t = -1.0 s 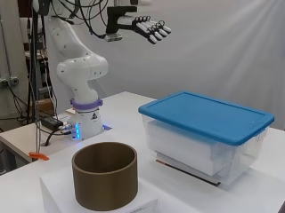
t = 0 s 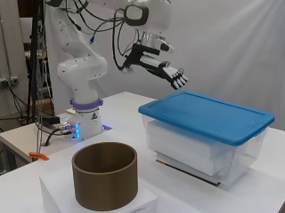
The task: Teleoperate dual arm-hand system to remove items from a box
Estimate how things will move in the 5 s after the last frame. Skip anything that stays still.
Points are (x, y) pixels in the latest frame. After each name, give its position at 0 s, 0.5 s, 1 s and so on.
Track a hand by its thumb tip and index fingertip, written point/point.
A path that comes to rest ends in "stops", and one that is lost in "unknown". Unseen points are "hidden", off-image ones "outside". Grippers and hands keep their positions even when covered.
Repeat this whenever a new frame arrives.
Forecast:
blue plastic lid: (206, 116) (209, 113) (218, 105) (227, 96) (258, 106) (266, 111) (224, 103) (220, 107) (218, 112) (217, 116) (217, 116)
red and white snack bag: hidden hidden hidden (195, 118) (195, 118) (195, 118) (195, 118) (195, 118) (195, 118) (194, 118) (186, 115)
five-fingered robot hand: (168, 79)/(187, 80) (158, 90)/(185, 90) (175, 64)/(201, 61) (191, 39)/(218, 31) (231, 51)/(250, 42) (249, 63)/(262, 55) (220, 72)/(231, 66) (208, 84)/(222, 80) (198, 97)/(213, 95) (189, 108)/(207, 108) (189, 107)/(214, 111)

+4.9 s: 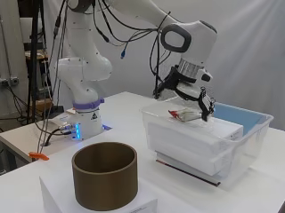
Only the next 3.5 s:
red and white snack bag: (186, 115) (186, 116) (186, 115) (188, 102) (172, 83) (94, 116) (99, 145) (118, 171)
five-fingered robot hand: (190, 106)/(214, 110) (183, 110)/(213, 114) (181, 113)/(207, 114) (184, 102)/(200, 98) (164, 82)/(179, 77) (83, 112)/(94, 114) (90, 125)/(107, 126) (109, 81)/(140, 83)

